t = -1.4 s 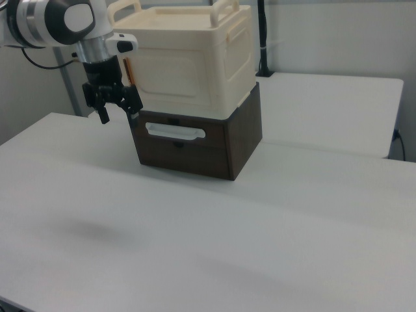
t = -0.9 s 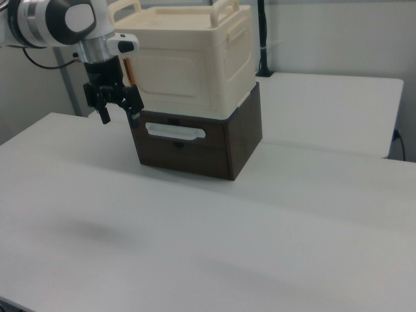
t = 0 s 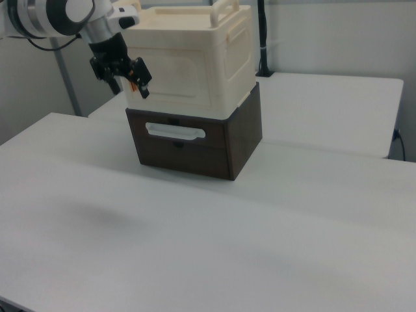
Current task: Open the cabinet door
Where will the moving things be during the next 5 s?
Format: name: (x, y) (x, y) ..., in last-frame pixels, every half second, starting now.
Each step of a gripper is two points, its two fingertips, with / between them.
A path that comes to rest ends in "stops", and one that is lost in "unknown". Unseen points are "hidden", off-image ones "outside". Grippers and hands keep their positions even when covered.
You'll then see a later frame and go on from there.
cream cabinet door with copper handle: (166, 76) (166, 76) (166, 76) (166, 76) (166, 76) (166, 76) (162, 81) (159, 86) (159, 91) (162, 95) (175, 99)
gripper: (146, 97)/(119, 93) (142, 76)/(115, 74) (138, 65)/(112, 65) (140, 68)/(117, 69) (139, 70)/(120, 70) (133, 71)/(127, 71) (128, 74)/(125, 74) (122, 96)/(107, 96) (108, 85)/(82, 86) (109, 59)/(83, 60) (126, 77)/(100, 78)

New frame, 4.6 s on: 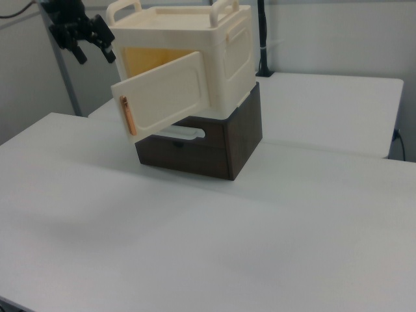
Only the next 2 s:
cream cabinet door with copper handle: (163, 96) (178, 100) (194, 104) stops
gripper: (112, 61)/(86, 62) (132, 80)/(106, 80) (145, 93)/(119, 93) (135, 118)/(109, 115) (132, 129)/(105, 124)

